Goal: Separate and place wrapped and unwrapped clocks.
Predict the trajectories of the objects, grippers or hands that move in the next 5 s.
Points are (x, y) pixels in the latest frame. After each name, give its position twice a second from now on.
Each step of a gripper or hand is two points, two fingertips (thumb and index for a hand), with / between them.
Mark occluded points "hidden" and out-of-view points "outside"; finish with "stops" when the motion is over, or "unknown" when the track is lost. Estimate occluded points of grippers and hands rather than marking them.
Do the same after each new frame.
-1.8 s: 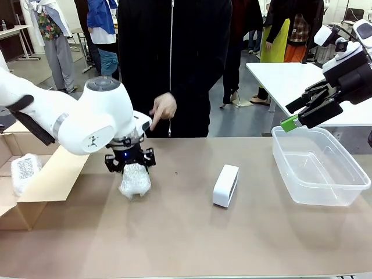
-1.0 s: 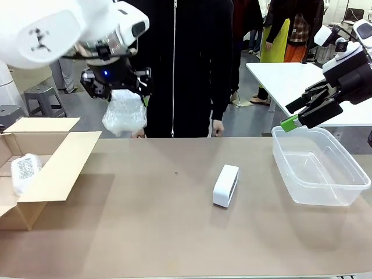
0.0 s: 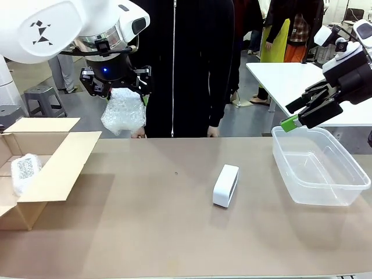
bubble-wrapped clock: (124, 110) (98, 104) (73, 97) (48, 106) (24, 124) (0, 143) (0, 155) (0, 159) (0, 169) (0, 180) (0, 185)
robot's left gripper: (146, 103)/(114, 103) (146, 102)/(113, 103) (137, 100)/(104, 100) (22, 96)/outside outside (1, 137)/outside (8, 148)/outside (10, 152)/outside (11, 152)/outside (11, 150)/outside outside

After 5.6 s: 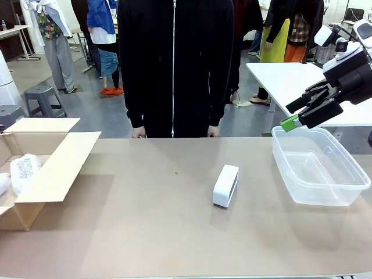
hand on the left: (144, 138)/(141, 142) (144, 138)/(140, 142) (144, 138)/(140, 142) (144, 138)/(140, 142) (144, 138)/(140, 142) (143, 138)/(140, 142) (143, 138)/(139, 142) (143, 138)/(139, 142) (142, 139)/(139, 142) (142, 139)/(138, 142) (143, 131)/(139, 135)
robot's left gripper: outside outside outside outside outside (30, 88)/outside (88, 105)/(64, 117) (101, 115)/(86, 112) (113, 114)/(95, 101) (102, 123)/(85, 107) (100, 124)/(82, 107)

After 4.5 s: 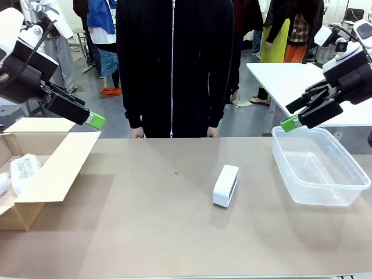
hand on the left: (142, 139)/(138, 142) (143, 131)/(139, 135) (156, 101)/(150, 112) (189, 120)/(189, 134) (205, 127)/(208, 144) (203, 125)/(207, 141) (200, 122)/(203, 137) (197, 119)/(200, 134) stops
hand on the right: (208, 137)/(211, 141) (208, 137)/(211, 141) (209, 136)/(212, 140) (212, 132)/(213, 135) (215, 132)/(217, 135) (214, 134)/(216, 137) (211, 135)/(214, 138) (209, 136)/(213, 139) stops
robot's right gripper: (288, 111)/(283, 128) (288, 111)/(283, 128) (288, 111)/(283, 128) (288, 111)/(283, 128) (288, 111)/(283, 128) (288, 111)/(283, 128) (278, 115)/(267, 124) (240, 139)/(211, 139) (250, 166)/(219, 163) (251, 176)/(221, 169) (246, 184)/(218, 175)

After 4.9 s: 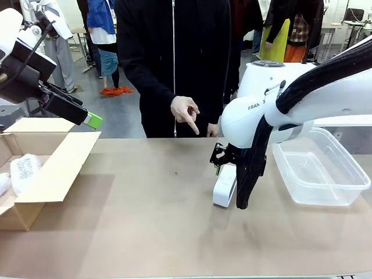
white rectangular clock: (226, 185) (226, 185) (226, 185) (227, 186) (228, 181) (231, 161) (233, 124) (231, 112) (231, 111) (231, 111) (236, 113)
hand on the left: (195, 119)/(198, 134) (194, 119)/(198, 134) (193, 119)/(198, 134) (194, 119)/(198, 134) (194, 118)/(198, 133) (187, 104)/(194, 104) (155, 117)/(151, 117) (146, 133)/(142, 135) (146, 137)/(143, 139) stops
robot's right gripper: (247, 182)/(219, 174) (243, 188)/(215, 178) (241, 189)/(215, 182) (235, 188)/(218, 183) (235, 187)/(219, 183) (238, 162)/(221, 159) (240, 119)/(220, 118) (237, 108)/(216, 107) stops

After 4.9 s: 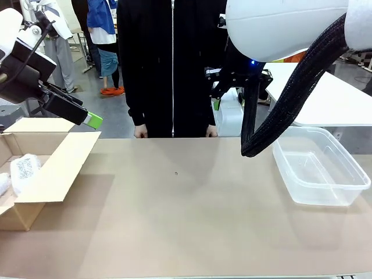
white rectangular clock: (231, 111) (259, 122) (287, 134) (316, 145) (314, 151) (309, 167) (311, 169) stops
robot's right gripper: (237, 109)/(216, 108) (305, 79)/(283, 78) (322, 108)/(303, 104) (323, 145)/(306, 140) (323, 150)/(306, 146) (325, 148)/(304, 143) (331, 148)/(302, 140) (332, 145)/(302, 138) (344, 131)/(310, 125) (351, 98)/(315, 93) (345, 96)/(310, 91)

